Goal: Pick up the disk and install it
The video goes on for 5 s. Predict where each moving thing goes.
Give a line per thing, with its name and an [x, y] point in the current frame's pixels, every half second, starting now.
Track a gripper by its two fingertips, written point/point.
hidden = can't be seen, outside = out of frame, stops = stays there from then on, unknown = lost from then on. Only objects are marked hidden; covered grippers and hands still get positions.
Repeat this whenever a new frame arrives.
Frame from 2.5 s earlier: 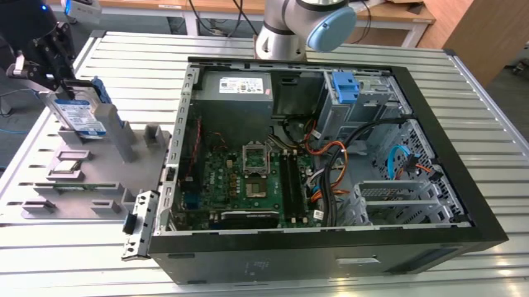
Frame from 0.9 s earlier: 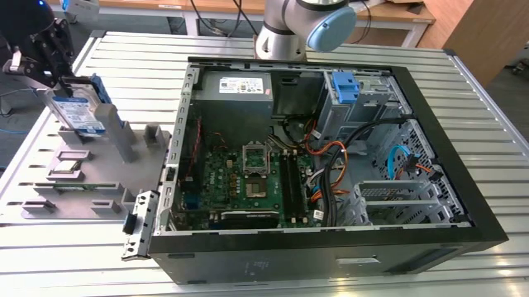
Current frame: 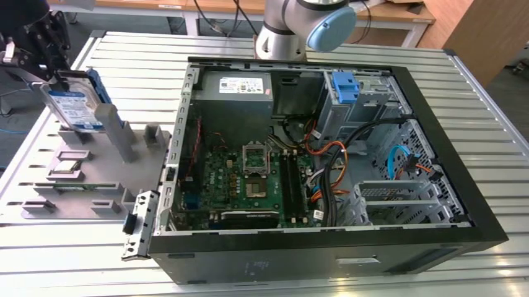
hard disk in blue caddy: [79, 106] [78, 104] [78, 103] [78, 103] [77, 102] [77, 101] [75, 99] [74, 97] [72, 94] [71, 91] [68, 87]
gripper: [68, 86]/[62, 97] [66, 83]/[60, 94] [66, 83]/[60, 94] [66, 83]/[60, 94] [66, 83]/[60, 93] [65, 81]/[59, 92] [64, 79]/[58, 90] [62, 77]/[56, 87] [61, 75]/[54, 85] [59, 71]/[52, 81] [56, 67]/[49, 77]

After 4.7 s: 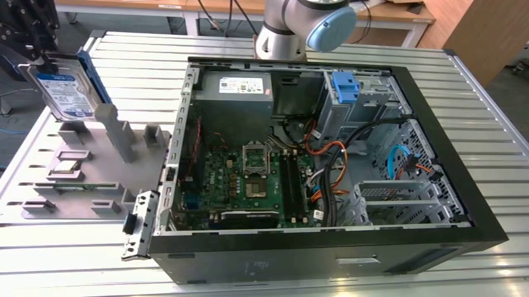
hard disk in blue caddy: [69, 89] [67, 85] [65, 82] [63, 79] [62, 76] [60, 74] [58, 71] [57, 69] [56, 67] [55, 65] [54, 62]
gripper: [57, 69]/[51, 80] [55, 65]/[48, 76] [53, 62]/[45, 72] [51, 59]/[44, 69] [49, 56]/[41, 66] [47, 53]/[39, 63] [45, 50]/[37, 61] [44, 48]/[36, 58] [42, 45]/[34, 56] [41, 43]/[32, 53] [39, 40]/[31, 50]

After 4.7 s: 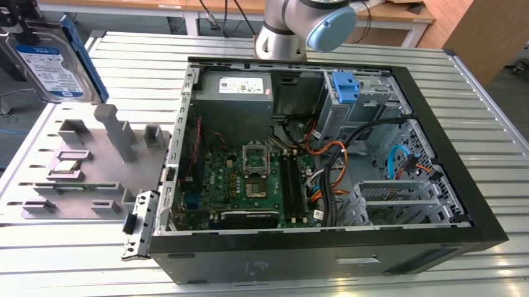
hard disk in blue caddy: [55, 64] [54, 61] [52, 60] [51, 58] [50, 56] [49, 54] [47, 52] [47, 50] [45, 48] stops
gripper: [40, 42]/[32, 52] [38, 39]/[30, 49] [37, 37]/[28, 47] [35, 35]/[27, 45] [34, 33]/[25, 43] [33, 31]/[24, 41] [32, 29]/[23, 39] [30, 26]/[21, 36] [28, 24]/[19, 34] [27, 21]/[18, 32] [25, 19]/[16, 29]

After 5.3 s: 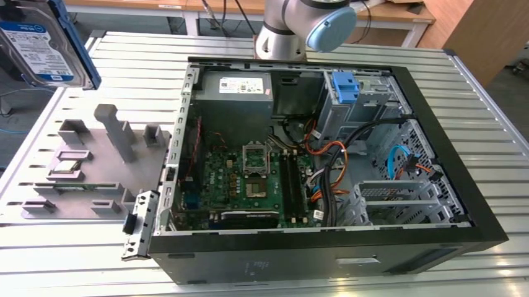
gripper: [25, 19]/[16, 29] [25, 18]/[15, 28] [24, 17]/[14, 27] [24, 16]/[14, 27] [25, 17]/[16, 27] [27, 17]/[18, 27] [30, 17]/[21, 27] [33, 17]/[24, 27] stops

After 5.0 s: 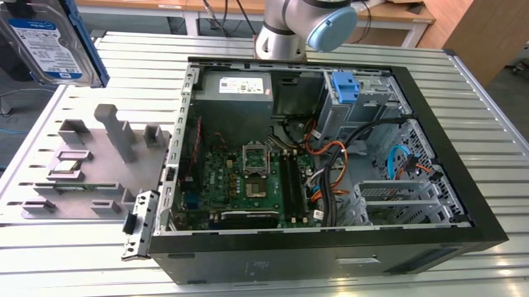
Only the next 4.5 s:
hard disk in blue caddy: [53, 42] [55, 42] [56, 42] [58, 42] [58, 41] [57, 39] [56, 39] [58, 39] [60, 39] [64, 39]
gripper: [35, 16]/[26, 26] [36, 16]/[27, 26] [38, 16]/[29, 26] [40, 16]/[31, 26] [39, 14]/[31, 25] [38, 12]/[29, 22] [38, 12]/[29, 22] [38, 11]/[29, 22] [42, 12]/[33, 22] [47, 12]/[39, 22]

